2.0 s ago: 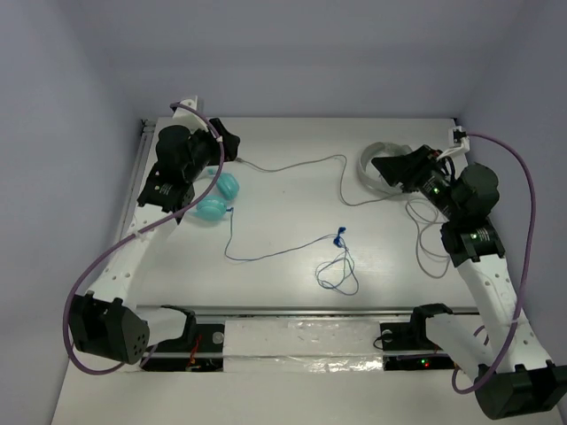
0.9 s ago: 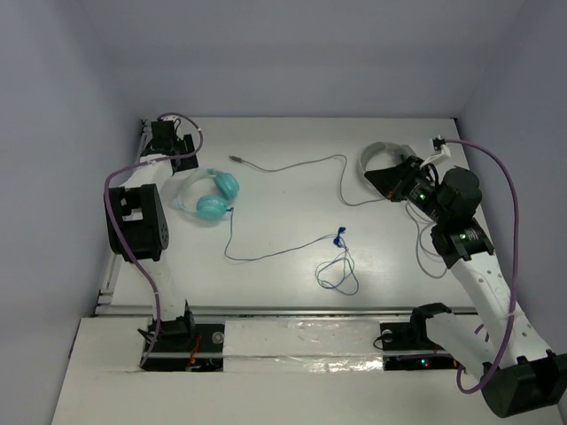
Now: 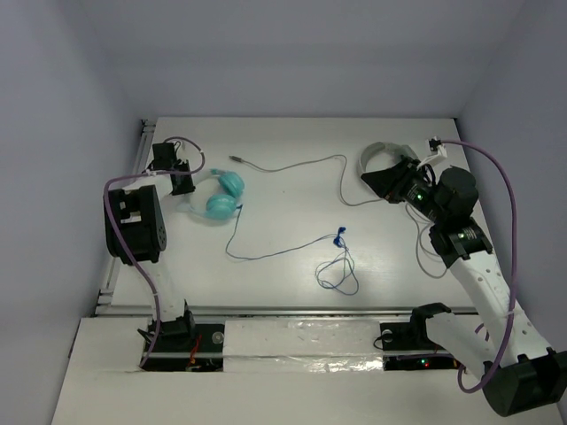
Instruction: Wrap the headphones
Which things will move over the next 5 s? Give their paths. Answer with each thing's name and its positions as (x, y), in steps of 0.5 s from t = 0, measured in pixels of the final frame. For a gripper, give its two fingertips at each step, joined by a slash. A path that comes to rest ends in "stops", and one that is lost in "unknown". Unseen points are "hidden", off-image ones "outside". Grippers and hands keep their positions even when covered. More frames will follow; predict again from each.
teal cat-ear headphones: (213, 194) (220, 185) (220, 185) (222, 183) (238, 151) (247, 130) (254, 119) (254, 104) (254, 91) (245, 118) (237, 136)
thin blue cable with earbuds: (307, 253) (310, 248) (310, 248) (311, 247) (318, 240) (323, 236) (326, 233) (328, 230) (329, 225) (325, 227) (315, 234)
robot's left gripper: (188, 191)/(193, 190) (190, 192)/(203, 189) (193, 193)/(205, 191) (195, 190)/(199, 190) (202, 153)/(206, 152) (214, 131)/(217, 131) (222, 121)/(226, 121) (220, 97)/(223, 97) (220, 87)/(223, 87) (211, 124)/(214, 122) (202, 146)/(206, 144)
robot's right gripper: (362, 174)/(365, 175) (360, 177)/(363, 177) (359, 178)/(361, 178) (362, 177)/(363, 177) (351, 180)/(351, 180) (310, 197)/(321, 190) (294, 209)/(304, 201) (295, 218)/(302, 214) (307, 219)/(307, 219) (310, 209)/(310, 209) (285, 240)/(285, 240)

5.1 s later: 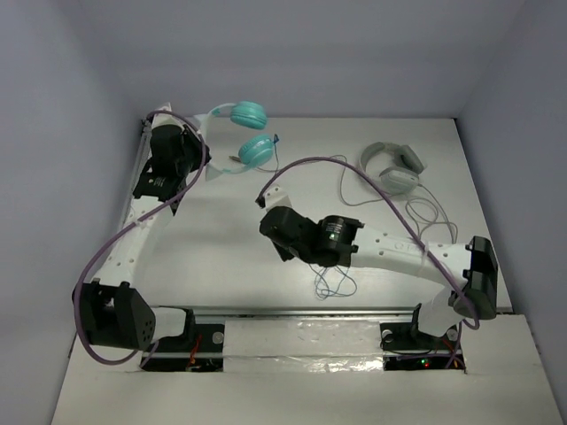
teal cat-ear headphones: (236, 140) (282, 180) (277, 194) (291, 210) (298, 205) (301, 193) (301, 174) (298, 155) (291, 132) (280, 122) (257, 120)
thin blue cable with earbuds: (313, 236) (319, 256) (315, 249) (317, 243) (318, 239) (319, 232) (318, 221) (317, 208) (316, 195) (312, 190) (288, 200)
robot's left gripper: (204, 149)/(208, 147) (250, 176)/(254, 176) (247, 183)/(251, 184) (268, 197)/(271, 198) (275, 193)/(278, 194) (278, 175)/(281, 176) (278, 157)/(280, 158) (271, 142)/(273, 142) (258, 122)/(261, 122) (247, 119)/(250, 118) (224, 132)/(227, 130)
robot's right gripper: (281, 239)/(281, 239) (283, 214)/(283, 214) (321, 189)/(321, 189) (325, 170)/(325, 170) (341, 171)/(341, 171) (328, 177)/(328, 177) (304, 194)/(312, 191) (300, 211)/(309, 208) (307, 228)/(313, 227) (313, 237)/(313, 237) (284, 260)/(284, 260)

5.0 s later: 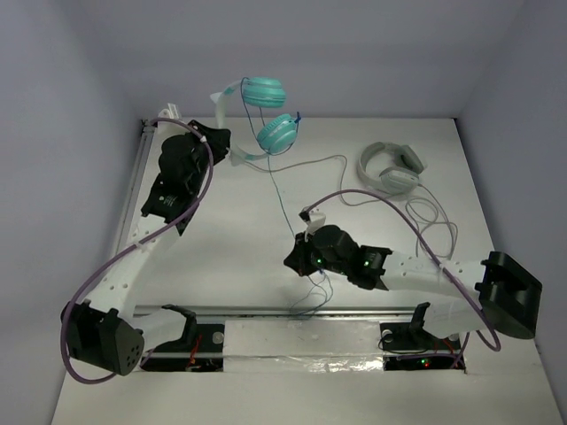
teal cat-ear headphones: (257, 120) (243, 135) (283, 181) (292, 209) (295, 218) (298, 221) (302, 189) (302, 152) (301, 128) (292, 113) (269, 95)
thin blue cable with earbuds: (288, 200) (283, 216) (304, 237) (309, 242) (311, 235) (311, 229) (310, 210) (307, 178) (302, 157) (295, 146) (280, 143)
robot's left gripper: (224, 132)/(227, 130) (209, 146)/(213, 144) (250, 180)/(255, 180) (262, 201)/(266, 202) (271, 207)/(274, 209) (270, 197)/(274, 199) (280, 171)/(283, 173) (273, 129)/(276, 130) (269, 107)/(272, 108) (262, 100)/(266, 100) (228, 92)/(232, 90)
robot's right gripper: (284, 260)/(284, 260) (286, 261)/(286, 261) (304, 218)/(304, 218) (334, 189)/(334, 189) (336, 180)/(336, 180) (341, 187)/(341, 187) (314, 196)/(318, 195) (304, 210)/(308, 209) (302, 215)/(307, 214) (301, 218)/(301, 218) (284, 254)/(284, 254)

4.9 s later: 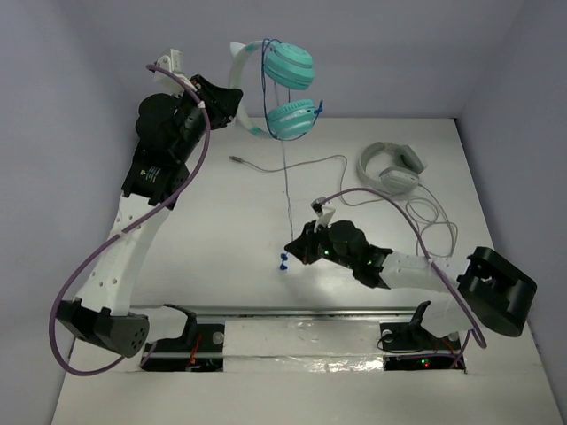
teal cat-ear headphones: (275, 90) (247, 112) (258, 163) (283, 215) (291, 233) (292, 227) (296, 200) (299, 189) (299, 185) (294, 175) (293, 172)
thin blue cable with earbuds: (284, 138) (265, 164) (275, 197) (294, 219) (299, 232) (303, 228) (299, 207) (299, 197) (300, 193) (298, 185) (297, 184)
robot's left gripper: (236, 90)/(239, 89) (208, 118)/(212, 116) (222, 160)/(226, 160) (246, 205)/(250, 206) (264, 214)/(267, 216) (265, 206)/(268, 208) (270, 181)/(273, 182) (273, 169)/(276, 170) (275, 166)/(277, 167) (264, 157)/(267, 157) (261, 174)/(263, 172)
robot's right gripper: (285, 245)/(285, 245) (284, 270)/(284, 270) (295, 241)/(295, 241) (319, 193)/(319, 193) (330, 183)/(330, 183) (338, 193)/(338, 193) (310, 199)/(310, 199) (301, 194)/(301, 194) (295, 197)/(295, 197) (298, 208)/(298, 208) (288, 225)/(288, 225)

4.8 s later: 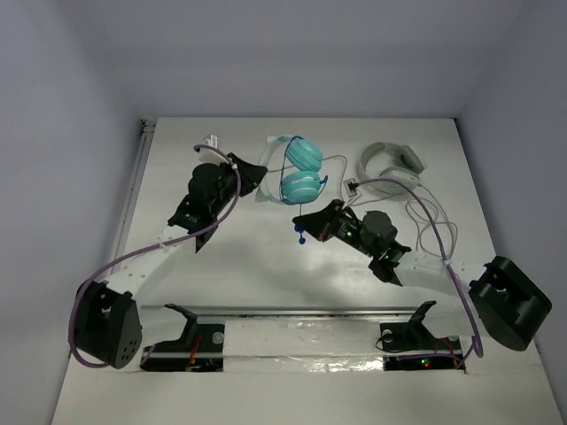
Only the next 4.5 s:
teal cat-ear headphones: (291, 170) (294, 176) (295, 183) (293, 195) (298, 209) (304, 229) (309, 238) (310, 238) (309, 244) (307, 245)
thin blue cable with earbuds: (298, 182) (296, 187) (294, 194) (292, 202) (295, 214) (303, 232) (309, 240) (311, 241) (310, 247) (308, 248)
robot's left gripper: (262, 168)/(264, 166) (260, 177)/(263, 174) (267, 191)/(271, 189) (259, 202)/(262, 200) (261, 216)/(265, 215) (274, 232)/(278, 231) (274, 226)/(278, 226) (278, 229)/(282, 229) (274, 227)/(292, 226) (243, 181)/(277, 176)
robot's right gripper: (292, 220)/(292, 220) (280, 232)/(280, 232) (279, 216)/(279, 216) (283, 211)/(283, 211) (285, 223)/(286, 225) (282, 216)/(285, 221) (303, 197)/(304, 198) (350, 198)/(350, 198) (380, 211)/(380, 211) (420, 206)/(435, 215)

